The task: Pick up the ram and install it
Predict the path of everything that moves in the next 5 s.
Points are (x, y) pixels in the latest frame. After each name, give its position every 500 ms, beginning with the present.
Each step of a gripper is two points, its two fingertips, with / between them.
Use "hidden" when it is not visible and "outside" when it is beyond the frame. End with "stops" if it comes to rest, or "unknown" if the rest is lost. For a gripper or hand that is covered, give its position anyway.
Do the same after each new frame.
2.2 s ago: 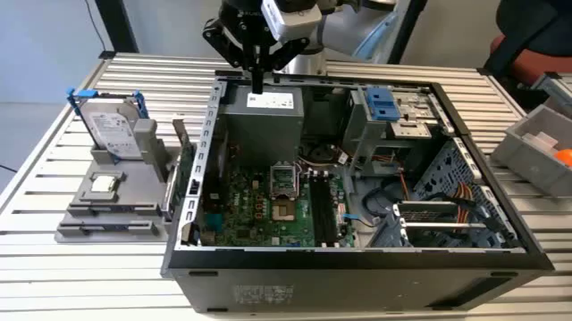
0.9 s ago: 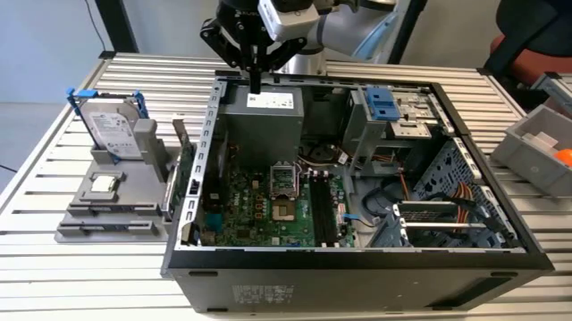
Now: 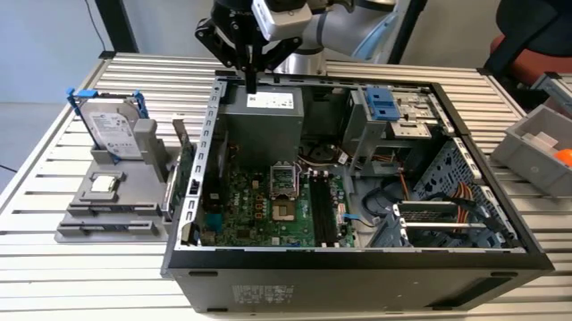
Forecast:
gripper: (252, 90)/(252, 90) (249, 90)/(249, 90) (245, 90)/(245, 90) (240, 90)/(240, 90) (234, 89)/(234, 89) (228, 89)/(228, 89) (223, 89)/(223, 89) (219, 89)/(219, 89) (214, 89)/(214, 89) (210, 89)/(210, 89) (205, 89)/(205, 89)

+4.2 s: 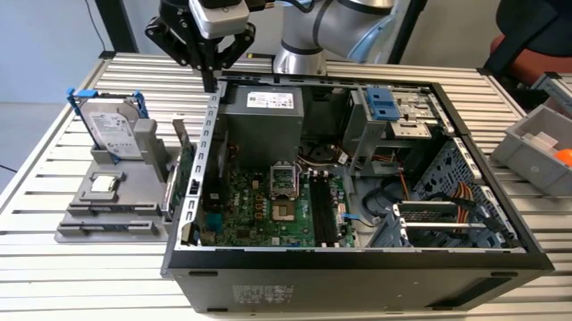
gripper: (212, 89)/(212, 89) (208, 89)/(208, 89) (202, 88)/(202, 88) (197, 88)/(197, 88) (192, 88)/(192, 88) (187, 88)/(187, 88) (182, 88)/(182, 88) (178, 88)/(178, 88) (174, 88)/(174, 88) (170, 88)/(170, 88) (164, 88)/(164, 88)

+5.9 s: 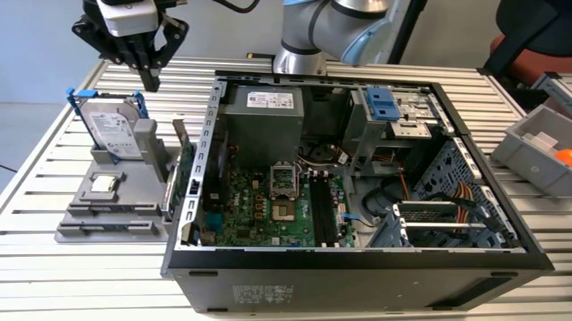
gripper: (154, 87)/(154, 87) (149, 87)/(149, 87) (144, 87)/(144, 87) (139, 87)/(139, 87) (135, 87)/(135, 87) (131, 87)/(131, 87) (126, 87)/(126, 87) (121, 86)/(121, 86) (115, 86)/(115, 86) (110, 86)/(110, 86) (106, 86)/(106, 86)

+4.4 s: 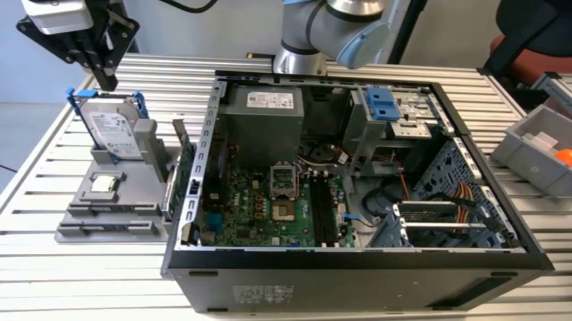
gripper: (111, 86)/(111, 86) (107, 86)/(107, 86) (103, 86)/(103, 86) (100, 86)/(100, 86) (96, 86)/(96, 86) (92, 86)/(92, 86) (88, 86)/(88, 86) (84, 86)/(84, 86) (81, 86)/(81, 86) stops

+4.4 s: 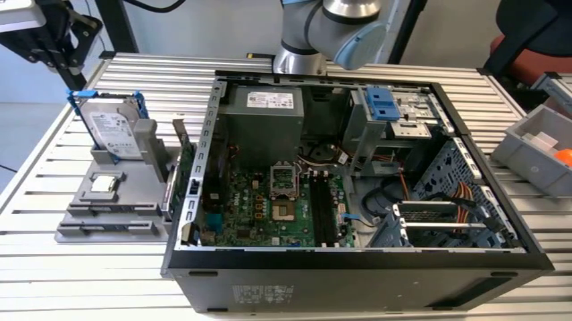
gripper: (79, 86)/(79, 86) (78, 86)/(78, 86) (78, 86)/(78, 86) (77, 87)/(77, 87) (76, 89)/(76, 89) (76, 91)/(76, 91) (75, 92)/(75, 92) (75, 93)/(75, 93) (73, 96)/(73, 96) (72, 98)/(72, 98) (71, 101)/(71, 101)

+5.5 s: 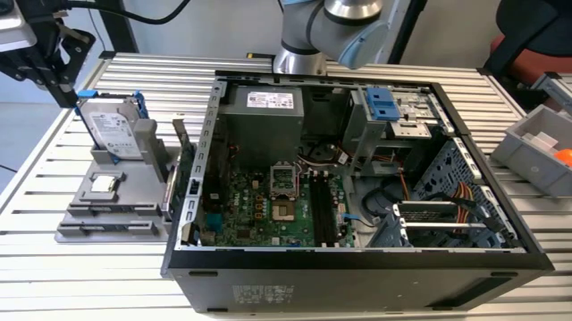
gripper: (70, 103)/(70, 103) (70, 104)/(70, 104) (70, 106)/(70, 106) (69, 107)/(69, 107) (69, 109)/(69, 109) (68, 112)/(68, 112) (66, 115)/(66, 115) (64, 119)/(64, 119) (61, 123)/(61, 123) (60, 126)/(60, 126) (59, 127)/(59, 127)

